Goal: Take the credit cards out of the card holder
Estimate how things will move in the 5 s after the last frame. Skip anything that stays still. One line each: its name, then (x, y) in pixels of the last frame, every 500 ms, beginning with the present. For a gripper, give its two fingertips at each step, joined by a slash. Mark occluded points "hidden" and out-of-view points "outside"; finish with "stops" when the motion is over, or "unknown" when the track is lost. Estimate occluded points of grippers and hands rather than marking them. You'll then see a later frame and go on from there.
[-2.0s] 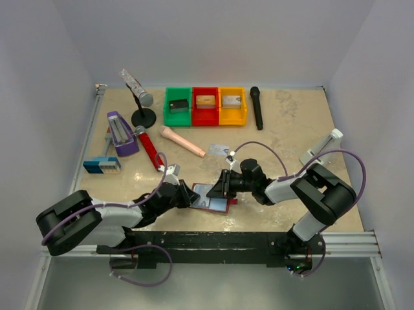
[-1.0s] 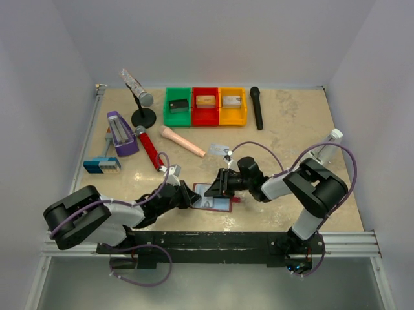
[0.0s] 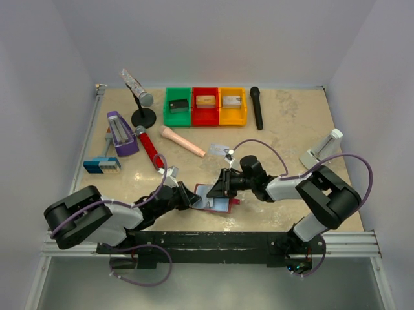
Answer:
silver credit card: (207, 196) (209, 196) (211, 196) (216, 194) (221, 191) (220, 210) (218, 219) (215, 209) (210, 193) (205, 181) (196, 174)
robot's left gripper: (199, 198)/(200, 198) (199, 198)/(200, 198) (199, 199)/(199, 199) (197, 200)/(197, 200) (192, 192)/(196, 192) (197, 185)/(203, 195) (208, 201)/(208, 212) (211, 211)/(211, 213) (204, 199)/(204, 199) (194, 180)/(194, 180) (186, 174)/(186, 174)
robot's right gripper: (207, 196)/(209, 196) (209, 197)/(210, 197) (211, 196)/(212, 196) (218, 195)/(218, 195) (224, 189)/(224, 189) (222, 213)/(222, 213) (220, 219)/(220, 219) (219, 219)/(219, 219) (220, 207)/(224, 197) (215, 192)/(221, 187) (218, 192)/(224, 184)

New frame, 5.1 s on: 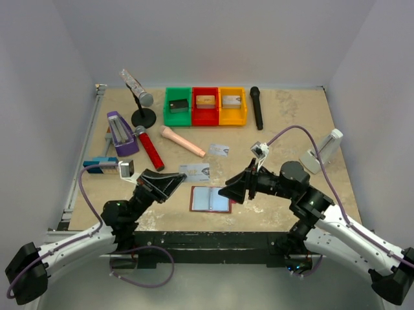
silver credit card: (195, 172) (200, 174) (209, 169) (217, 164) (222, 168) (221, 169) (217, 164) stops
robot's left gripper: (185, 174)/(185, 174) (191, 176)/(191, 176) (192, 176)/(192, 176) (186, 171)/(185, 178) (174, 190)/(188, 187) (169, 192)/(183, 189) (168, 194)/(182, 190) (168, 194)/(182, 190) (168, 194)/(182, 190) (168, 194)/(182, 190) (163, 195)/(178, 190)
robot's right gripper: (219, 192)/(225, 183) (212, 185)/(218, 177) (208, 179)/(209, 178) (215, 170)/(215, 170) (228, 175)/(228, 175) (223, 170)/(223, 170) (220, 166)/(220, 166) (218, 165)/(220, 165) (218, 165)/(222, 168) (222, 163)/(228, 166) (226, 174)/(235, 174)

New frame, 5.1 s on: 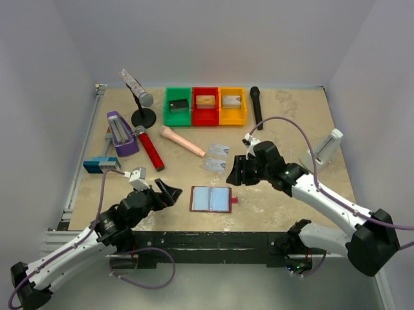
robot's left gripper: (166, 194)/(181, 190) (179, 200)/(193, 198) (183, 200)/(197, 198) (188, 197)/(201, 195) (192, 198)/(204, 196) (192, 200)/(204, 198) (196, 201)/(208, 199) (201, 200)/(213, 199) (202, 199)/(214, 198) (190, 192)/(202, 191) (190, 189)/(200, 189)
robot's right gripper: (228, 180)/(237, 180) (236, 198)/(246, 197) (236, 199)/(242, 198) (238, 199)/(238, 199) (236, 199)/(236, 199) (235, 200)/(235, 200) (235, 200)/(235, 200) (234, 201)/(234, 201) (234, 201)/(234, 201) (235, 201)/(240, 201) (220, 185)/(225, 184)

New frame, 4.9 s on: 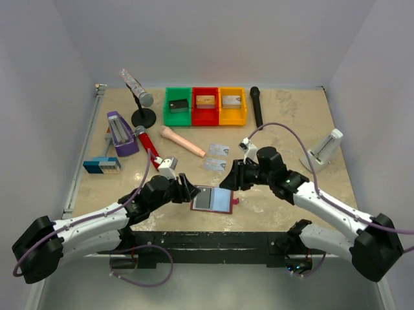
robot's left gripper: (190, 189)/(200, 189) (194, 191)/(194, 191) (194, 193)/(194, 193) (193, 196)/(193, 196) (193, 196)/(193, 196) (193, 194)/(193, 194) (193, 197)/(193, 197) stops
robot's right gripper: (220, 185)/(225, 184) (208, 191)/(211, 191) (206, 194)/(209, 195) (207, 196)/(210, 196) (207, 196)/(210, 197) (206, 196)/(211, 197) (205, 195)/(209, 196) (205, 196)/(209, 197) (203, 195)/(207, 196) stops

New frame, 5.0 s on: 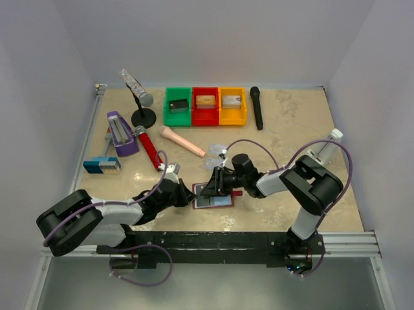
black credit card: (203, 196) (204, 196) (205, 196) (205, 196) (206, 196) (207, 196) (208, 196) (210, 196) (213, 194) (222, 192) (226, 201)
robot's left gripper: (196, 196)/(196, 196) (197, 196)/(197, 196) (197, 196)/(197, 196) (197, 196)/(197, 196) (197, 196)/(197, 196) (197, 196)/(197, 196) (196, 196)/(196, 196) (196, 196)/(196, 196) (195, 197)/(195, 197) (191, 198)/(195, 197) (191, 180)/(201, 183)
robot's right gripper: (201, 194)/(204, 196) (199, 195)/(203, 197) (202, 198)/(205, 199) (203, 199)/(206, 200) (203, 198)/(206, 198) (204, 198)/(207, 198) (207, 197)/(209, 198) (209, 197)/(210, 198) (214, 196)/(214, 196) (223, 194)/(223, 194) (227, 204)/(227, 204)

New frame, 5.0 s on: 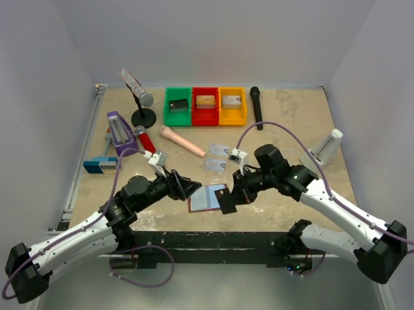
black credit card: (226, 201) (225, 224) (222, 222) (220, 218) (216, 209) (208, 191) (206, 185) (207, 185) (214, 182) (238, 162) (244, 156)
robot's left gripper: (191, 180)/(201, 183) (207, 200)/(208, 210) (211, 208)/(210, 216) (213, 216)/(213, 216) (207, 204)/(207, 204) (198, 187)/(198, 187) (197, 185)/(197, 185) (198, 186)/(198, 186) (198, 181)/(196, 192) (187, 183)/(195, 188) (186, 189)/(196, 193)
robot's right gripper: (227, 204)/(227, 204) (228, 226)/(228, 226) (223, 227)/(223, 227) (222, 224)/(222, 224) (226, 209)/(231, 197) (220, 200)/(226, 192) (217, 195)/(220, 188) (215, 191)/(216, 188) (220, 185)/(220, 185) (245, 160)/(245, 160) (247, 156)/(247, 156)

